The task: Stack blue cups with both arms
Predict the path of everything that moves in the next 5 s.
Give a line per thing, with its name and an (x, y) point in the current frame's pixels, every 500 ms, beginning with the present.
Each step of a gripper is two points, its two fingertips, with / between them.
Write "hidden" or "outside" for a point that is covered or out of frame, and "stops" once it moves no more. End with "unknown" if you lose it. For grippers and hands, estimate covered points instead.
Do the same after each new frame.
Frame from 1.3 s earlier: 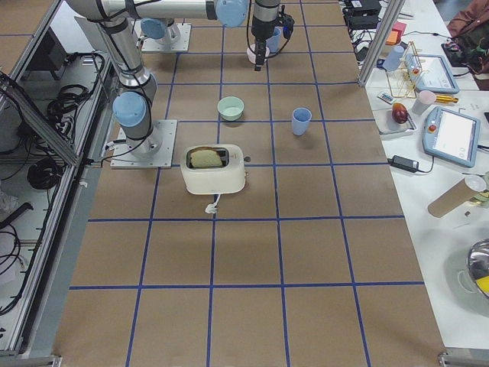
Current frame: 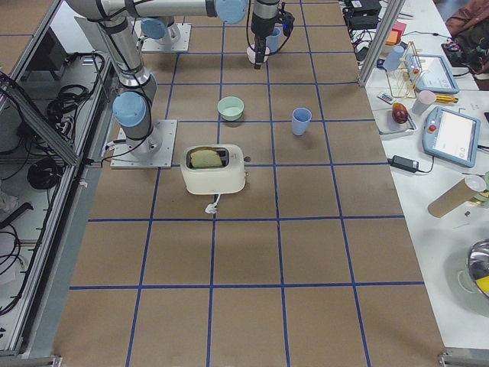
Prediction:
blue cup: (301, 122) (301, 122) (301, 122) (301, 122) (301, 122) (301, 122) (301, 122) (300, 122) (298, 122) (298, 119) (297, 111)
blue cup: (273, 40) (273, 40) (273, 40) hidden hidden hidden hidden (280, 35) (277, 47) (272, 60) (271, 67)
left gripper: outside outside outside outside outside outside outside (279, 34)/(280, 30) (277, 47)/(277, 43) (273, 59)/(273, 55) (272, 60)/(273, 55)
right gripper: (258, 69)/(259, 64) (258, 69)/(259, 65) (259, 71)/(261, 67) (262, 76)/(263, 72) (283, 95)/(285, 89) (292, 107)/(294, 102) (301, 120)/(303, 114) (309, 132)/(311, 126) (303, 132)/(305, 127) (301, 128)/(302, 123) (300, 118)/(301, 113)

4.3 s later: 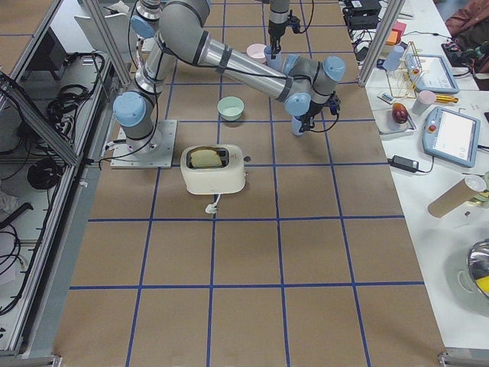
blue cup: (298, 122) (297, 114) (296, 106) (293, 95) (283, 70) (275, 53) (273, 55) (271, 58) (269, 61) (269, 64) (270, 67)
blue cup: (273, 57) (271, 64) (269, 71) (268, 76) stops
right gripper: (301, 131)/(303, 126) (300, 122)/(301, 117) (299, 112)/(300, 107) (296, 99)/(297, 95) (285, 75)/(286, 70) (276, 57)/(277, 53) (273, 59)/(275, 55) (271, 62)/(272, 57) (270, 64)/(272, 59) (277, 64)/(278, 59) (283, 64)/(285, 59)

